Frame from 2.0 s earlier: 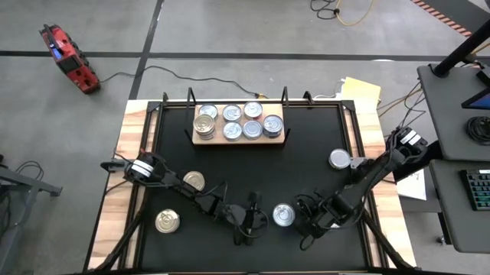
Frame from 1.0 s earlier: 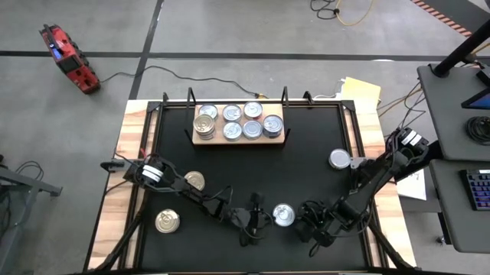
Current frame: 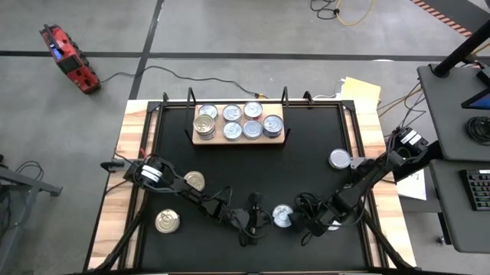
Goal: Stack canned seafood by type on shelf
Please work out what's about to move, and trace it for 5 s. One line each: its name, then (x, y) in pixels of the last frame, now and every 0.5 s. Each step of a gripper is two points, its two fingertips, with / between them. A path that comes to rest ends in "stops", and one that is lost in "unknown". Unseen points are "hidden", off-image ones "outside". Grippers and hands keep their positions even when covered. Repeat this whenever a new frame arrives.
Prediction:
blue-labelled silver can: (283, 215) (283, 215) (281, 215) (269, 194) (266, 192) (265, 192) (264, 191) (264, 191) (263, 191) (263, 178) (264, 148)
left gripper: (269, 219)/(269, 216) (269, 220)/(269, 217) (268, 220)/(268, 217) (267, 220)/(267, 217) (267, 220)/(267, 217) (265, 221)/(265, 218) (258, 223)/(259, 220) (247, 216)/(247, 213) (234, 206)/(234, 204) (223, 196)/(223, 194) (215, 188)/(215, 185)
right gripper: (288, 215)/(292, 209) (288, 215)/(292, 209) (285, 218)/(290, 209) (280, 222)/(287, 206) (279, 218)/(282, 200) (267, 202)/(270, 182) (265, 200)/(266, 180) (262, 199)/(264, 181) (261, 197)/(262, 183) (262, 184)/(262, 171) (262, 154)/(264, 141)

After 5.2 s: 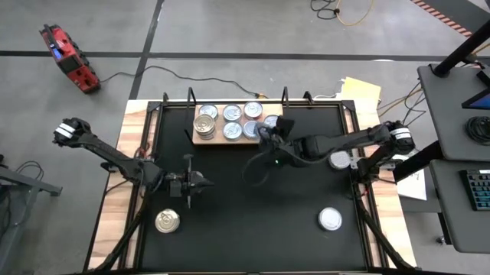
blue-labelled silver can: (264, 132) (262, 128) (264, 128) (267, 124) (269, 123) (271, 122) stops
left gripper: (214, 185)/(214, 183) (202, 185)/(202, 183) (197, 183)/(197, 181) stops
right gripper: (262, 138)/(264, 126) (259, 134)/(262, 122) (259, 132)/(264, 122) (263, 129)/(267, 119) (264, 128)/(268, 118) (266, 128)/(269, 118) (267, 128)/(270, 118) stops

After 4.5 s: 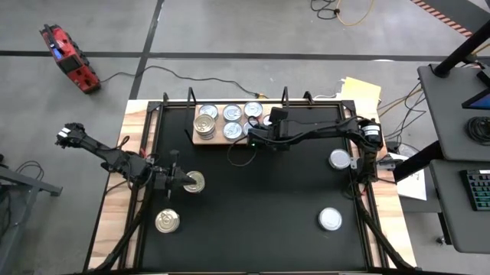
left gripper: (196, 183)/(196, 181) (196, 183)/(196, 181) (196, 183)/(196, 181) (196, 183)/(196, 181) (199, 184)/(199, 182) (204, 185)/(204, 183) (211, 185)/(211, 183) (218, 186)/(218, 183) stops
right gripper: (266, 133)/(271, 119) (265, 132)/(270, 119) (264, 130)/(269, 119) (262, 151)/(266, 136) (259, 179)/(262, 161) (271, 183)/(274, 165) (291, 176)/(293, 159) (312, 169)/(313, 152) (316, 167)/(317, 151) (310, 168)/(310, 153) (301, 170)/(301, 157)

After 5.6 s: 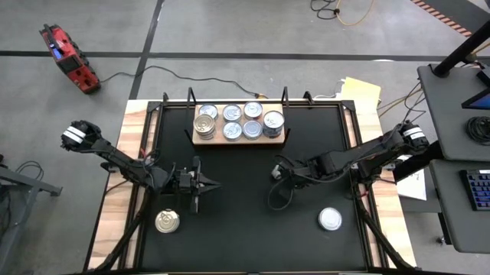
white-labelled silver can: (281, 172) (268, 179) (256, 186) (244, 191) (242, 192) (245, 191) (245, 192) (245, 196) (242, 191) (240, 187) (242, 193)
left gripper: (221, 186)/(221, 183) (225, 194)/(225, 191) (230, 200)/(230, 198) (229, 203)/(229, 200) (225, 204)/(225, 201) (225, 203)/(225, 200) (225, 203)/(225, 200) (229, 202)/(229, 198) (229, 198)/(229, 195) (228, 190)/(228, 187) (233, 197)/(232, 188)
right gripper: (282, 178)/(277, 167) (273, 184)/(267, 173) (261, 190)/(256, 180) (250, 196)/(245, 185) (246, 198)/(241, 186) (248, 197)/(243, 185) (249, 197)/(243, 186) (249, 201)/(245, 190) (245, 197)/(244, 185) (244, 193)/(243, 181) (246, 198)/(246, 186)

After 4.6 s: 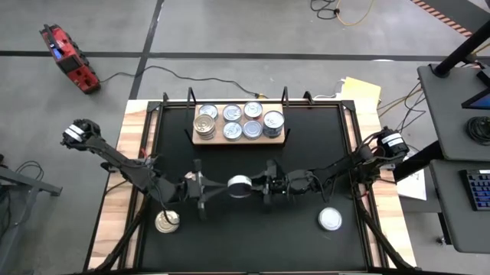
white-labelled silver can: (240, 186) (243, 195) (244, 198) (244, 199) (244, 197) (242, 193) (234, 194) (232, 194) (231, 198) (232, 197) (238, 168)
left gripper: (228, 187)/(228, 185) (235, 200)/(234, 189) (236, 207)/(234, 190) (239, 208)/(237, 190) (243, 205)/(241, 190) (241, 200)/(240, 188) (231, 195)/(229, 194) (230, 192)/(227, 195) (230, 195)/(227, 197) (227, 200)/(229, 185) (209, 177)/(214, 160)
right gripper: (243, 192)/(243, 180) (247, 200)/(247, 188) (247, 203)/(247, 191) (247, 204)/(247, 192) (247, 203)/(247, 191) (250, 203)/(249, 186) (264, 220)/(260, 200) (250, 214)/(249, 205) (237, 196)/(239, 202) (236, 192)/(239, 200) (243, 165)/(245, 172)

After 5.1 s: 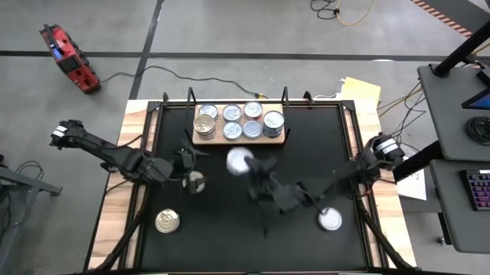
white-labelled silver can: (240, 161) (243, 134) (250, 131) stops
left gripper: (205, 171)/(210, 154) (198, 158)/(202, 145) (195, 157)/(198, 141) stops
right gripper: (244, 158)/(247, 165) (243, 130)/(246, 139) (248, 127)/(250, 137) (249, 127)/(252, 136) (250, 126)/(252, 135) (250, 126)/(252, 135) (250, 126)/(252, 135) (250, 126)/(252, 136) (251, 125)/(251, 138) stops

